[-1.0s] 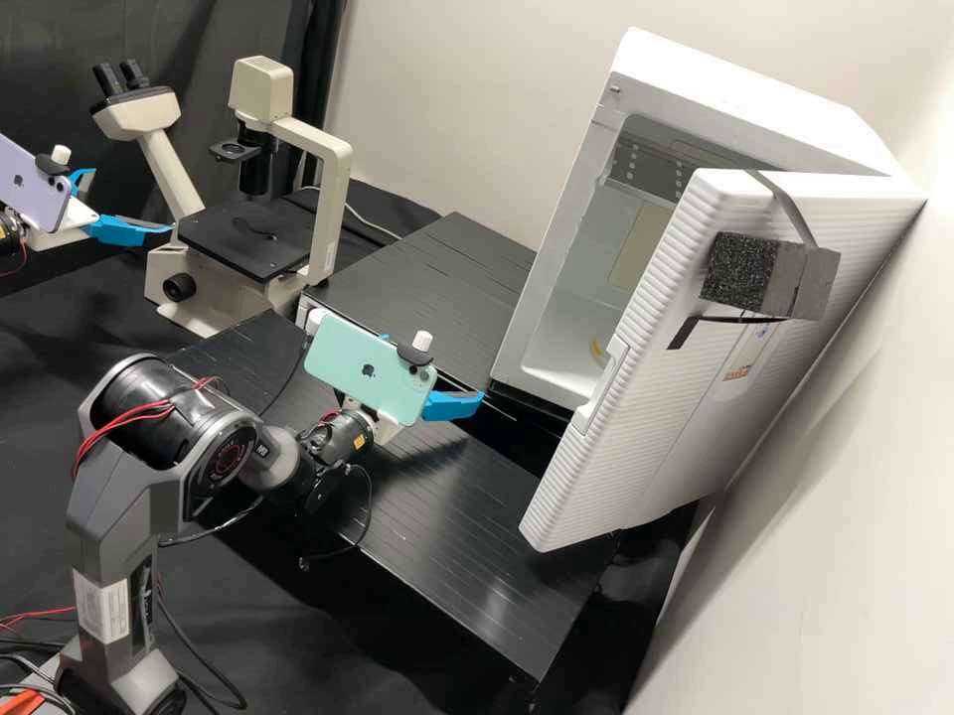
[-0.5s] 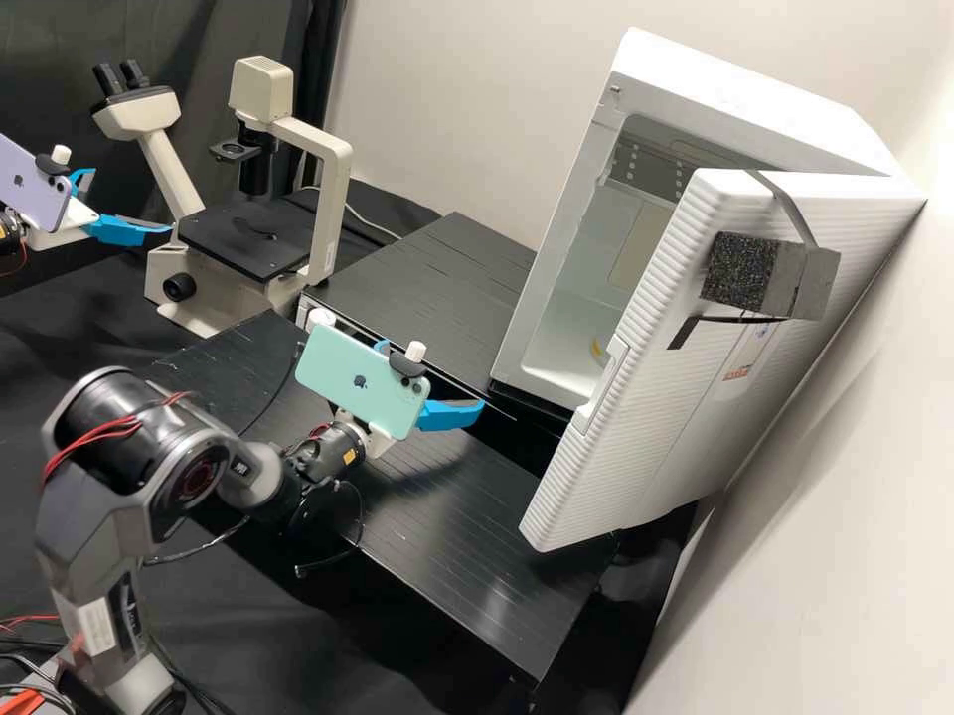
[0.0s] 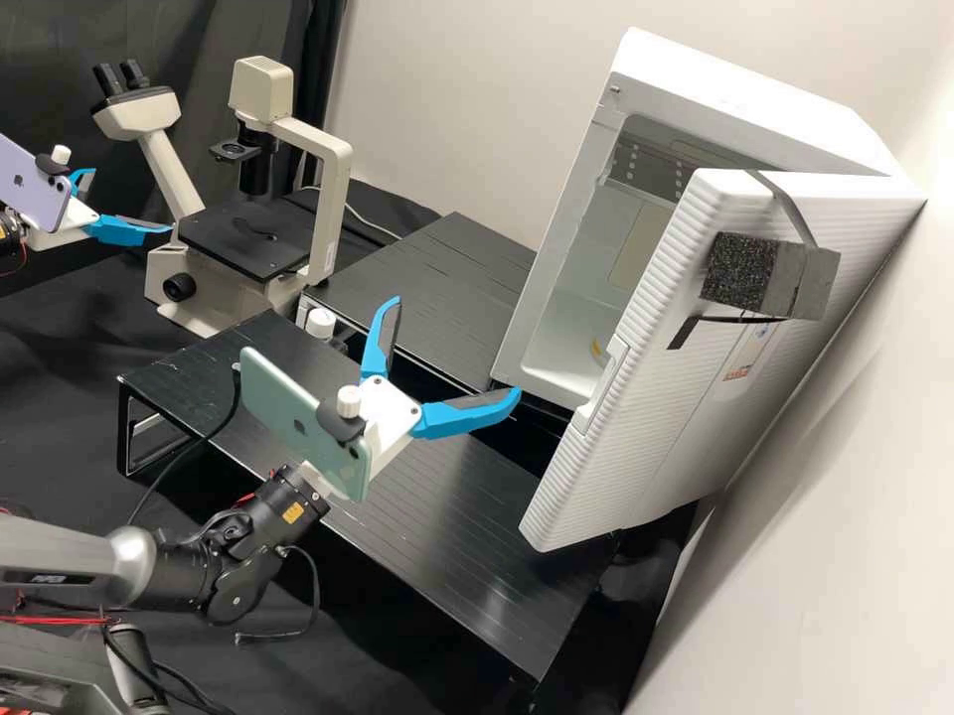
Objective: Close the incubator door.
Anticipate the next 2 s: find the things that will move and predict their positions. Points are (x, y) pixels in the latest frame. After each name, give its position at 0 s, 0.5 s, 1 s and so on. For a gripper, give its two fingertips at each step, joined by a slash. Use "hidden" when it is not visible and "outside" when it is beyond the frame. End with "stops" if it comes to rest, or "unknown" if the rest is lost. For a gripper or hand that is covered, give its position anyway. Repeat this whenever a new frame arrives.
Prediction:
white ribbed incubator door: (717, 344) (717, 344) (716, 343) (708, 333) (692, 302)
right gripper: (400, 298)/(519, 390) (472, 348)/(580, 476) (527, 386)/(620, 514) (493, 351)/(593, 464) (407, 286)/(523, 373)

